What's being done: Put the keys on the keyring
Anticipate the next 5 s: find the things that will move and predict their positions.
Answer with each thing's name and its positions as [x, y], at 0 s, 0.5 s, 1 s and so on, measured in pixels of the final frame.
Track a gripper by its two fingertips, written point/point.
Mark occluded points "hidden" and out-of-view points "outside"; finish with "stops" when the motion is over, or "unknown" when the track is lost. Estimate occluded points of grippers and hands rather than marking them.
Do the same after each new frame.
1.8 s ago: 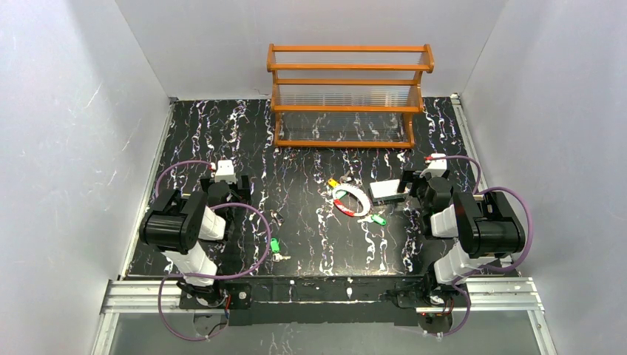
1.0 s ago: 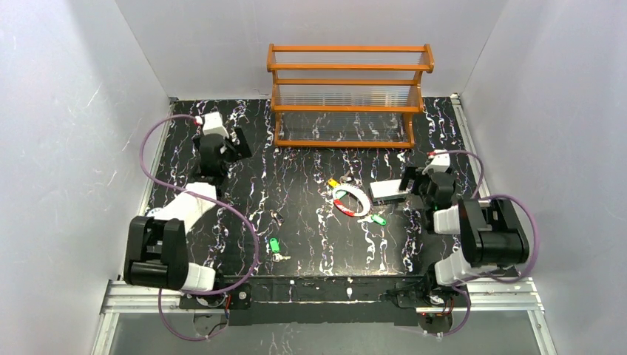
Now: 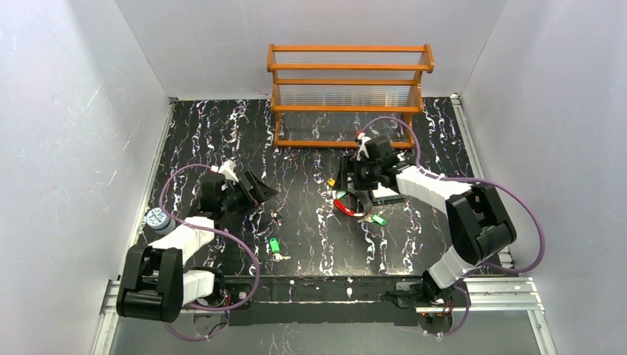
large white and red keyring: [352, 200] [340, 211] [328, 221] [319, 228] [316, 229] [315, 229] [315, 229] [322, 228] stops
key with yellow tag: [335, 182] [328, 189] [322, 195] [314, 200] [306, 203] [306, 203] [306, 203] hidden hidden hidden hidden
key with pale green tag: [376, 220] [365, 223] [355, 227] [347, 230] [346, 230] [346, 230] [346, 230] [351, 221] hidden hidden hidden
key with teal green tag: [340, 194] [332, 205] [325, 215] [319, 222] [315, 224] stops
robot's left gripper: [261, 203]/[276, 191] [246, 198]/[264, 187] [256, 215]/[271, 202] [285, 218]/[299, 212] [286, 220]/[300, 216] [287, 221]/[299, 218] [301, 220]/[308, 219] [303, 227]/[308, 226] [289, 229]/[303, 227] [295, 223]/[309, 221] [296, 219]/[310, 217]
robot's right gripper: [334, 187]/[354, 187] [316, 215]/[337, 209] [298, 228]/[315, 218] [328, 217]/[347, 215] [306, 213]/[320, 209] [321, 213]/[337, 209] [330, 227]/[338, 226] [310, 195]/[310, 195] [328, 201]/[335, 199] [344, 232]/[355, 231] [340, 238]/[351, 239]

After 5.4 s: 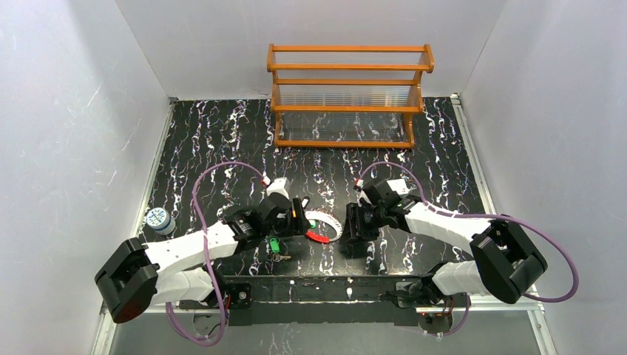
robot's left gripper: [296, 225]/[310, 224] [311, 216]/[322, 217] [317, 222]/[325, 222] [309, 221]/[322, 221] [314, 218]/[327, 217] [312, 217]/[323, 214] stops
robot's right gripper: [340, 241]/[351, 242] [333, 231]/[344, 232] [324, 212]/[335, 213] [333, 205]/[346, 204] [343, 220]/[352, 220] [337, 217]/[343, 217] [337, 209]/[342, 209] [340, 212]/[344, 212] [339, 213]/[340, 213] [339, 210]/[344, 210] [338, 216]/[342, 215]

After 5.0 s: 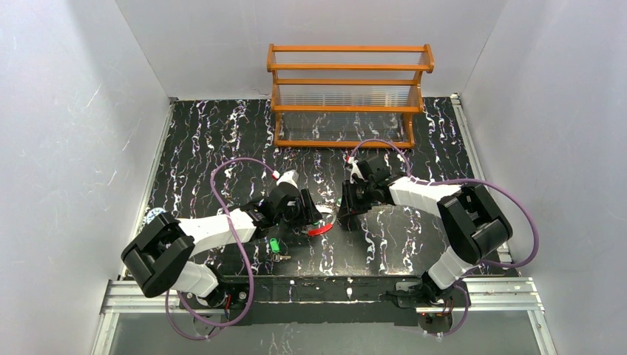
robot's left gripper: [310, 218]/[321, 215] [310, 219]/[321, 216] [311, 220]/[322, 218] [310, 222]/[321, 219] [306, 216]/[317, 213] [286, 212]/[297, 209] [276, 214]/[288, 211] [275, 217]/[286, 214] stops
robot's right gripper: [338, 215]/[343, 215] [336, 216]/[337, 216] [333, 209]/[339, 209] [337, 211]/[341, 210] [334, 216]/[334, 216] [329, 209]/[335, 208] [302, 209]/[307, 207] [293, 209]/[299, 206] [296, 212]/[301, 209] stops

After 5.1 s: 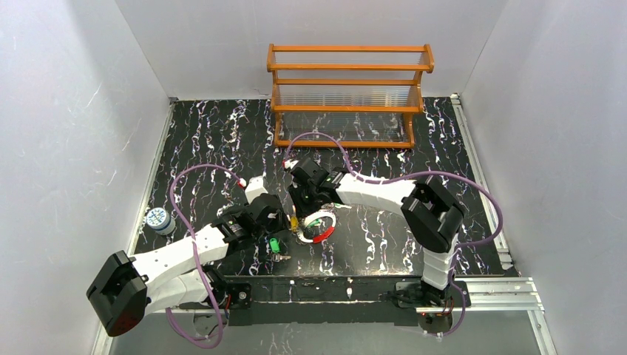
large white and red keyring: [316, 227] [317, 227] [318, 228] [318, 228] [318, 228] [317, 233] [315, 238] [311, 242] [309, 244] stops
key with pale green tag: [342, 202] [342, 202] [342, 202] [342, 202] [342, 202] hidden hidden hidden hidden [336, 240] [339, 245]
robot's left gripper: [275, 221]/[287, 217] [275, 222]/[287, 218] [276, 222]/[287, 218] [276, 222]/[288, 218] [288, 216]/[297, 213] [294, 219]/[301, 218] [297, 218]/[302, 217] [297, 214]/[302, 214] [299, 214]/[304, 215] [305, 218]/[310, 222] [309, 220]/[313, 223]
robot's right gripper: [297, 217]/[301, 215] [299, 221]/[304, 219] [301, 220]/[302, 220] [298, 220]/[303, 217] [323, 196]/[328, 196] [333, 211]/[338, 211] [333, 230]/[337, 231] [328, 247]/[332, 248] [321, 220]/[326, 220] [323, 241]/[327, 241] [324, 237]/[328, 237]

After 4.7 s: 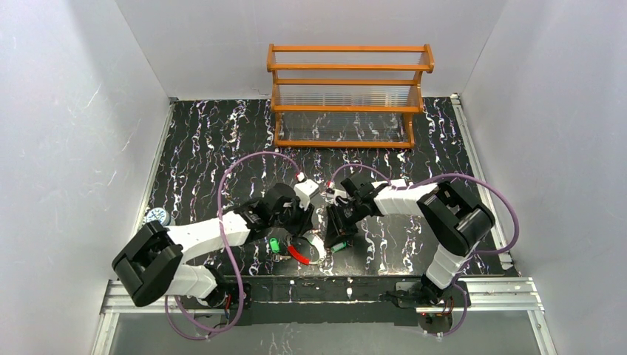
robot's left gripper: [309, 222]/[313, 226] [305, 214]/[309, 216] [293, 217]/[298, 219] [293, 218]/[298, 220] [293, 218]/[297, 220] [292, 221]/[296, 223] [299, 224]/[304, 228] [306, 223]/[311, 228] [303, 216]/[308, 221] [298, 221]/[302, 224] [299, 223]/[304, 227]
robot's right gripper: [324, 245]/[328, 246] [317, 220]/[320, 219] [309, 226]/[310, 226] [309, 229]/[309, 229] [305, 224]/[305, 224] [304, 219]/[304, 219] [312, 229]/[313, 229] [312, 233]/[313, 232] [304, 228]/[304, 228] [306, 223]/[308, 223] [308, 225]/[312, 223]

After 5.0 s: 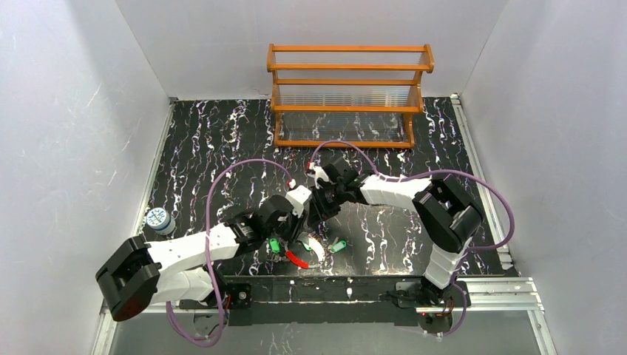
robot's right gripper: [307, 225]/[312, 223] [304, 229]/[309, 228] [300, 235]/[304, 235] [295, 233]/[299, 233] [295, 229]/[298, 229] [302, 234]/[304, 234] [302, 232]/[305, 232] [311, 225]/[314, 224] [309, 221]/[317, 218] stops

